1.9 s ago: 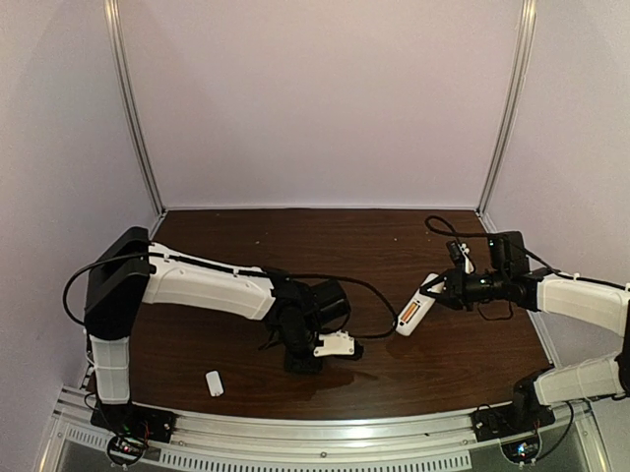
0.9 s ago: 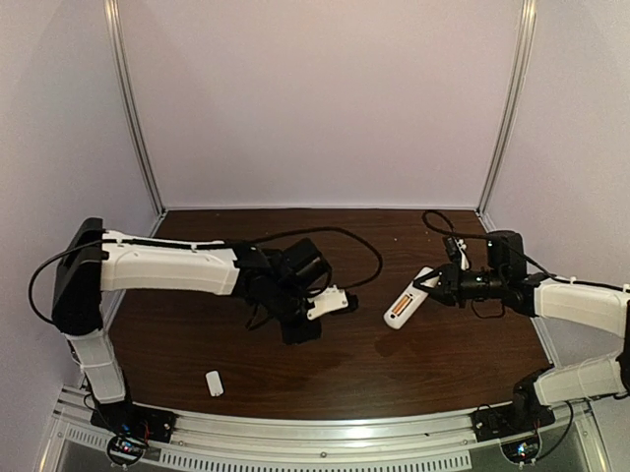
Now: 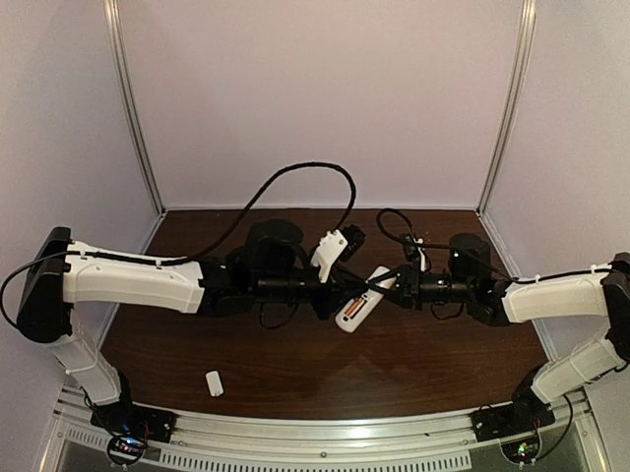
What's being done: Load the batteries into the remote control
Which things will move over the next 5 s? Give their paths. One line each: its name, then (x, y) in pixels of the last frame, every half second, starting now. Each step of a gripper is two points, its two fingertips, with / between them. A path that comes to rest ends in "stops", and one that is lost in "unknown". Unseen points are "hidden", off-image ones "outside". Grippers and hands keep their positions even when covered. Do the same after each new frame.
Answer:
white remote control: (363, 299) (361, 298) (360, 296) (361, 295) (359, 298) (356, 310) (351, 323) (346, 332) (344, 335) (345, 338) (345, 341)
purple battery: (360, 293) (357, 298) (353, 304) (355, 304) (352, 308) (351, 321) (348, 335) (344, 344) (343, 349) (344, 352) (345, 355)
robot's left gripper: (365, 284)/(366, 287) (364, 289)/(366, 291) (359, 292)/(361, 295) (353, 297)/(359, 306) (345, 289)/(359, 308) (334, 287)/(342, 312) (341, 325)/(340, 340) (344, 331)/(342, 344) (347, 334)/(345, 344) (347, 340)/(346, 346) (350, 346)/(349, 350)
robot's right gripper: (368, 284)/(370, 288) (363, 281)/(365, 284) (363, 280)/(364, 284) (363, 280)/(365, 284) (363, 281)/(365, 285) (361, 295)/(363, 298) (350, 307)/(352, 310) (345, 320)/(348, 321) (342, 321)/(344, 323) (342, 324)/(344, 325) (343, 326)/(345, 327)

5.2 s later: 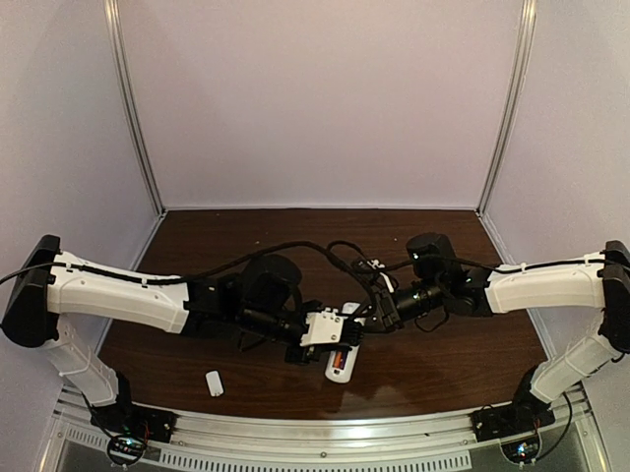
white remote control: (345, 342) (348, 341) (345, 335) (344, 333) (345, 320) (345, 313) (345, 308) (348, 305) (352, 301) (359, 303) (360, 304)
purple battery: (345, 356) (346, 354) (343, 348) (342, 347) (342, 335) (342, 327) (342, 324) (343, 320) (348, 316) (355, 317) (356, 317)
robot's left gripper: (350, 347)/(349, 350) (353, 346)/(352, 349) (351, 337)/(350, 342) (337, 315)/(337, 332) (314, 295)/(327, 324) (329, 313)/(341, 330) (334, 314)/(342, 323) (335, 308)/(345, 317) (286, 291)/(315, 310) (210, 362)/(243, 360) (199, 390)/(229, 386)
robot's right gripper: (343, 327)/(345, 328) (344, 326)/(347, 327) (343, 319)/(345, 321) (342, 318)/(344, 320) (344, 305)/(346, 306) (344, 297)/(346, 298) (345, 295)/(347, 295) (347, 291)/(349, 291) (357, 285)/(360, 285) (361, 288)/(363, 289) (361, 289)/(363, 290)

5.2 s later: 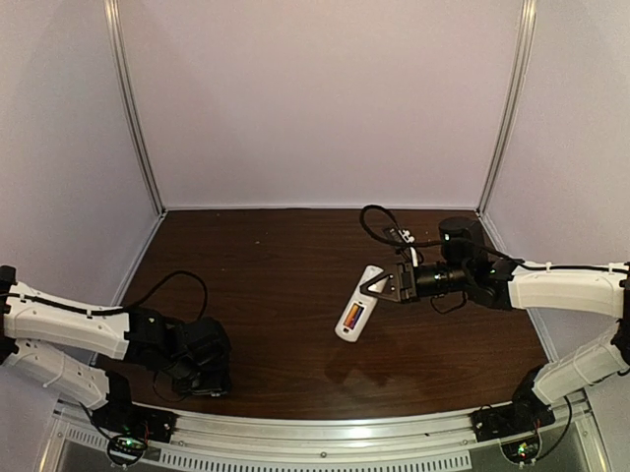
white remote control: (360, 304) (365, 306) (367, 304) (368, 304) (370, 304) (372, 303) (374, 306) (374, 312) (370, 310) (366, 313) (362, 315)
white battery cover: (215, 383) hidden hidden (260, 352) (270, 355) (271, 355) (278, 347) (299, 328) (329, 311) (344, 318) (348, 320)
robot's left gripper: (205, 390)/(232, 387) (239, 381)/(255, 384) (245, 356)/(264, 359) (261, 341)/(280, 346) (259, 347)/(275, 355) (255, 355)/(268, 365) (263, 354)/(270, 361) (292, 323)/(300, 330) (320, 313)/(328, 320) (334, 321)/(341, 328) (337, 321)/(344, 329)
robot's right gripper: (362, 289)/(364, 290) (366, 291)/(368, 292) (368, 289)/(371, 290) (370, 289)/(372, 290) (371, 289)/(374, 290) (374, 287)/(376, 289) (376, 289)/(378, 292) (378, 293)/(381, 297) (374, 296)/(376, 299) (369, 298)/(371, 301) (364, 301)/(366, 305)

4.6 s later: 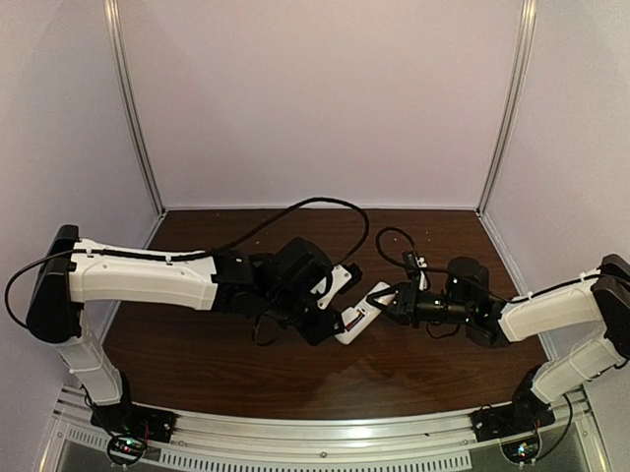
white remote control: (364, 314) (362, 315) (361, 318) (360, 320) (359, 322) (359, 322) (357, 323) (355, 328) (352, 331) (348, 332) (346, 336)
white battery cover: (346, 319) (349, 320) (350, 324) (350, 326) (350, 328) (349, 330) (346, 332) (345, 337) (344, 341) (341, 344) (339, 348)
robot's left gripper: (335, 321)/(342, 329) (338, 322)/(345, 329) (338, 325)/(346, 332) (339, 326)/(346, 334) (338, 328)/(347, 337) (335, 326)/(349, 340) (324, 308)/(353, 338) (309, 299)/(321, 340) (315, 326)/(311, 357) (326, 350)/(320, 370) (330, 351)/(326, 364)
robot's right gripper: (367, 299)/(370, 302) (364, 301)/(366, 305) (364, 304)/(366, 308) (363, 305)/(366, 309) (363, 308)/(366, 312) (363, 308)/(365, 312) (361, 308)/(363, 312) (360, 312)/(362, 315) (355, 314)/(355, 317) (350, 316)/(350, 319) (347, 318)/(347, 322)

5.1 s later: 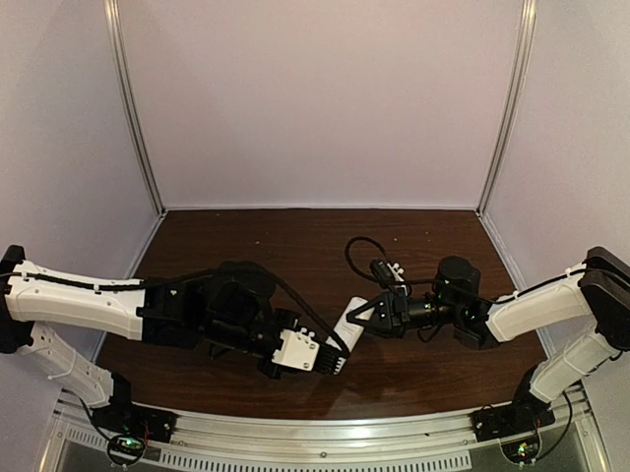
white remote control: (345, 336) (343, 335) (342, 334) (342, 334) (342, 334) (342, 336) (338, 305) (359, 280) (385, 270) hidden hidden
white battery cover: (339, 348) (337, 347) (335, 348) (335, 348) (335, 348) (334, 350) (329, 322) (353, 295) hidden hidden hidden
robot's left gripper: (331, 351)/(327, 363) (333, 357)/(331, 364) (334, 355)/(329, 371) (328, 359)/(324, 370) (328, 363)/(325, 369) (323, 334)/(316, 371) (284, 261)/(300, 300) (285, 257)/(302, 288) (234, 233)/(266, 250) (219, 233)/(253, 248) (215, 237)/(249, 252)
robot's right gripper: (347, 318)/(347, 322) (345, 317)/(346, 321) (345, 316)/(345, 320) (345, 317)/(345, 320) (345, 318)/(345, 321) (344, 318)/(345, 321) (340, 298)/(341, 299) (344, 267)/(348, 266) (379, 263)/(386, 260) (381, 266)/(387, 261) (371, 274)/(376, 268)

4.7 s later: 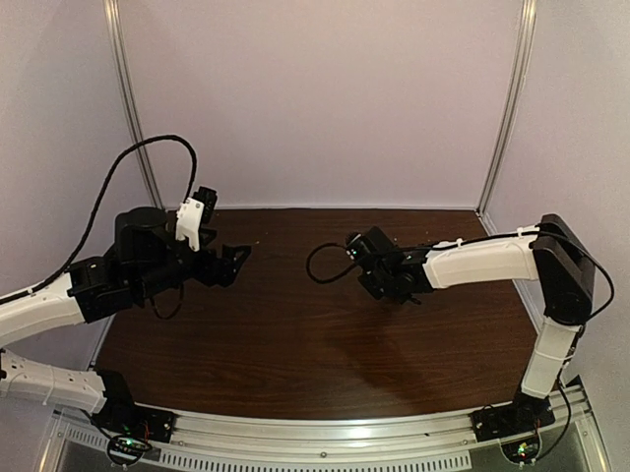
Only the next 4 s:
robot's left gripper: (215, 234)/(249, 248) (214, 238)/(248, 253) (213, 237)/(247, 253) (212, 237)/(247, 252) (212, 237)/(247, 253) (213, 238)/(248, 254) (213, 236)/(249, 251) (217, 223)/(251, 229) (227, 248)/(258, 248)
robot's right gripper: (377, 271)/(383, 265) (367, 275)/(372, 270) (361, 279)/(366, 273) (358, 285)/(362, 278) (353, 295)/(361, 284) (344, 298)/(359, 278) (329, 316)/(348, 290) (338, 261)/(369, 239) (399, 253)/(428, 252)

